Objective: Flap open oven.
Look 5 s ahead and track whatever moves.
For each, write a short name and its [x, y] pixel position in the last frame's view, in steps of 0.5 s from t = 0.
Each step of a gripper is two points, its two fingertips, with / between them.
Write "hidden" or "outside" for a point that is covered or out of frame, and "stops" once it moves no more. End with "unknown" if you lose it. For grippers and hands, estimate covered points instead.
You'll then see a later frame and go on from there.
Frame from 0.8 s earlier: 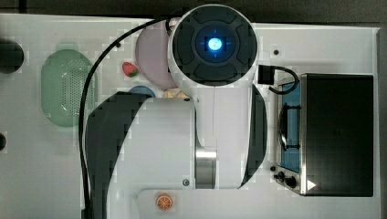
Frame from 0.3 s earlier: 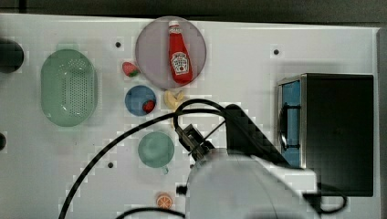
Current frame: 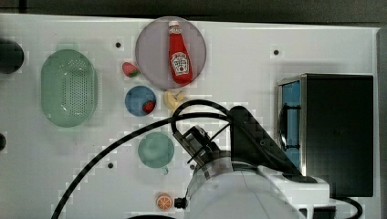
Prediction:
blue oven door with black handle: [290, 126] [290, 126] [290, 126] [290, 126] [290, 126] [290, 126] [290, 126] [290, 126] [290, 126] [283, 126] [267, 126]
gripper: [227, 171]/[202, 142] [220, 160]/[209, 147] [243, 155]/[231, 148] [276, 150]/[265, 145] [297, 138]/[286, 135] [304, 136]/[294, 133] [302, 134]/[292, 131] [301, 134]/[292, 132] [297, 130]/[286, 130] [274, 127]/[265, 127] [250, 124]/[243, 125]

